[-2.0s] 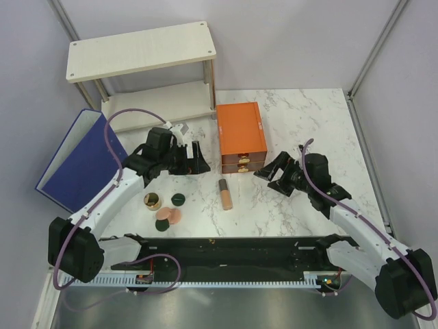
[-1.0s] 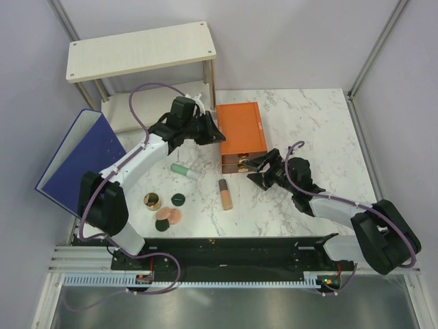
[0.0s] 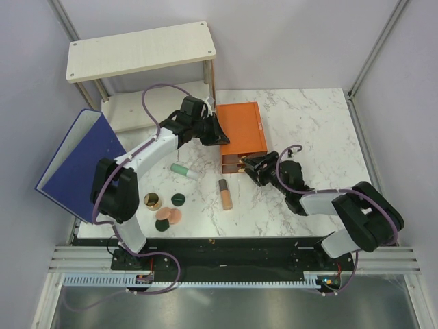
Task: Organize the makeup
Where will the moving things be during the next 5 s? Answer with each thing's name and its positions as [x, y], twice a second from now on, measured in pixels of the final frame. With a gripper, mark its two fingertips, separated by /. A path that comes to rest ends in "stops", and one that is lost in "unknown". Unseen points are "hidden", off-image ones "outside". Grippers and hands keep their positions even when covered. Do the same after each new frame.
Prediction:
clear upper drawer with gold handle: [242, 136] [241, 135] [241, 137] [244, 151] [245, 156] [246, 160] [246, 164] stops
left gripper: [229, 143]/[227, 140] [230, 144]/[228, 141] [232, 143]/[229, 141] [233, 143]/[231, 140] [233, 143]/[231, 140] [233, 143]/[231, 140] [227, 142]/[235, 139] [209, 139]/[218, 135] [184, 181]/[201, 162] [188, 182]/[208, 165] [189, 179]/[209, 164]
right gripper: [242, 160]/[244, 169] [238, 156]/[240, 161] [239, 160]/[240, 164] [242, 175]/[244, 180] [244, 179]/[246, 184] [246, 184]/[247, 187] [247, 182]/[249, 187] [250, 177]/[260, 188] [251, 160]/[270, 173] [253, 155]/[273, 169] [259, 144]/[277, 161]

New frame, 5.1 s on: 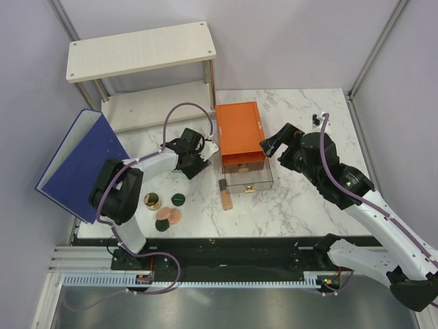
green tube with white cap: [185, 171] [182, 168] [174, 165] [197, 162] [242, 162] [252, 162] [250, 169] stops
left gripper: [190, 179]/[209, 164] [186, 173]/[190, 169] [176, 170]/[182, 165] [192, 168]/[205, 156] [238, 171]/[249, 162] [246, 172]/[257, 161] [246, 179]/[257, 168] [242, 181]/[258, 160] [223, 180]/[236, 159] [207, 204]/[210, 186] [216, 215]/[217, 191]
right gripper: [260, 143]/[278, 160] [262, 142]/[280, 158] [258, 140]/[275, 154] [244, 129]/[255, 133] [251, 126]/[256, 130] [249, 125]/[254, 129] [246, 127]/[250, 130] stops

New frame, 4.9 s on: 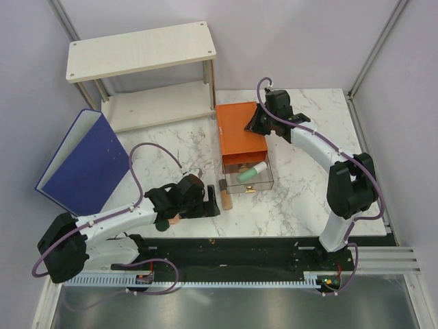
peach foundation tube with grey cap: [225, 194] [225, 194] [224, 194] [219, 193] [214, 193] [212, 192] [212, 193] hidden hidden [240, 167] [237, 169]
left gripper: [216, 216]/[212, 188] [217, 213]/[232, 204] [202, 215]/[229, 200] [203, 213]/[227, 199] [198, 212]/[224, 198] [194, 200]/[223, 196] [204, 196]/[219, 195] [213, 181]/[222, 180] [220, 165]/[227, 163] [234, 172]/[240, 168] [241, 177]/[251, 172]

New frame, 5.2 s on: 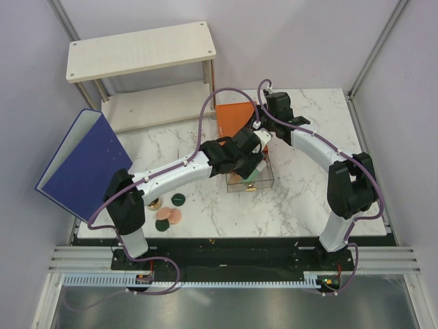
clear upper drawer with gold handle: [247, 164] [247, 164] [247, 164] [247, 164] [246, 163] [244, 150] [243, 139] [242, 136] stops
left gripper: [242, 178]/[255, 171] [238, 180]/[248, 174] [238, 197]/[242, 194] [241, 213]/[244, 211] [240, 205]/[243, 204] [240, 189]/[243, 188] [240, 174]/[244, 174] [241, 169]/[245, 168] [239, 163]/[243, 162] [233, 166]/[238, 162] [225, 173]/[231, 166]
right gripper: [242, 130]/[245, 132] [241, 130]/[245, 132] [240, 130]/[244, 132] [240, 130]/[243, 132] [239, 130]/[242, 132] [239, 130]/[243, 133] [240, 131]/[243, 134] [241, 133]/[245, 136] [242, 134]/[245, 137] [241, 135]/[245, 138] [244, 139]/[251, 143]

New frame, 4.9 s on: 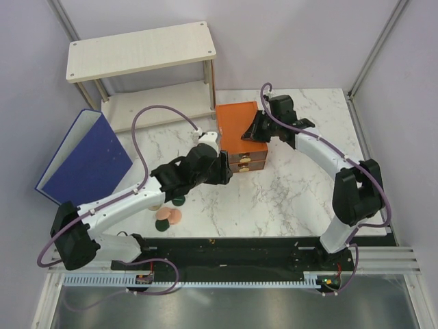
left gripper: [225, 184]/[231, 174] [224, 149]/[229, 146] [232, 145]/[236, 143] stops
right gripper: [241, 137]/[245, 140] [251, 145]/[264, 151] [250, 179]/[259, 191] [250, 178]/[254, 193] [250, 174]/[251, 185] [245, 171]/[246, 182] [241, 168]/[242, 178] [240, 167]/[242, 173] [238, 165]/[240, 168] [239, 164]/[240, 174] [239, 164]/[240, 172]

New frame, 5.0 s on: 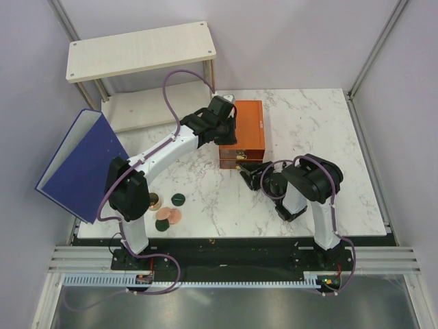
clear lower drawer with gold handle: [242, 142] [240, 140] [240, 142] [239, 152] [238, 162] stops
left gripper: [233, 144]/[237, 142] [233, 144]/[237, 142] [231, 144]/[235, 142] [230, 144]/[234, 142] [231, 145]/[235, 142] [229, 143]/[235, 140] [206, 150]/[222, 146] [156, 186]/[184, 178] [144, 202]/[172, 187] [134, 215]/[162, 195] [142, 212]/[166, 197]
right gripper: [240, 164]/[240, 172] [237, 162]/[238, 166] [237, 164]/[237, 168] [236, 174]/[237, 178] [234, 187]/[234, 190] [229, 188]/[230, 194] [221, 181]/[225, 190] [223, 155]/[235, 164] [235, 136]/[243, 142] [244, 123]/[248, 125] [242, 125]/[246, 127]

